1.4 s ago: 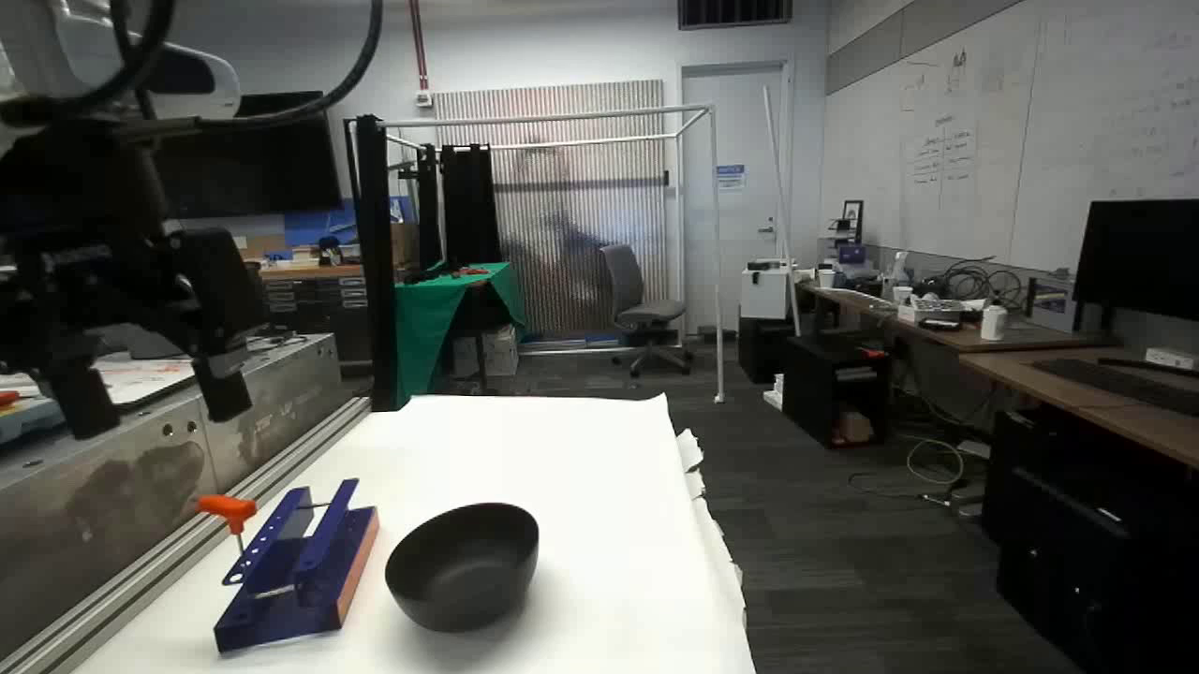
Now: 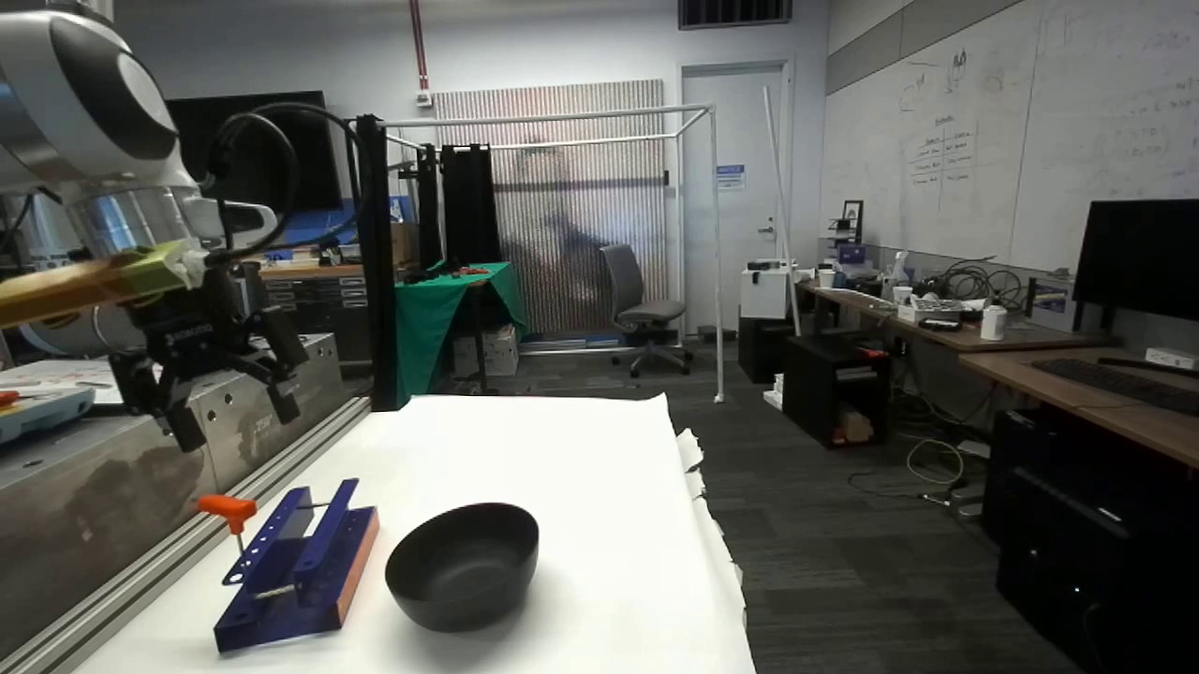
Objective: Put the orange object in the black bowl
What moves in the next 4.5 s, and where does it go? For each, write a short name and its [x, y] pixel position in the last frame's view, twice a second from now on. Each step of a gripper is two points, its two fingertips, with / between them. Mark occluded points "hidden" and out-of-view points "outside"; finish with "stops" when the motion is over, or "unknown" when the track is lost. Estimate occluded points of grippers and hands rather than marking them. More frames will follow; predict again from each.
orange T-handle hex key: [230, 520] [230, 520] [230, 520] [224, 488] [218, 455] [233, 432] [332, 450] [415, 478] [433, 527] [438, 526]
robot gripper: [193, 447]/[290, 417] [195, 488]/[294, 462] [193, 505]/[298, 481] [193, 477]/[270, 458] [193, 449]/[243, 436] [212, 431]/[240, 421] [310, 449]/[333, 437] [388, 472]/[412, 452] [368, 494]/[412, 459] [302, 481]/[367, 447]

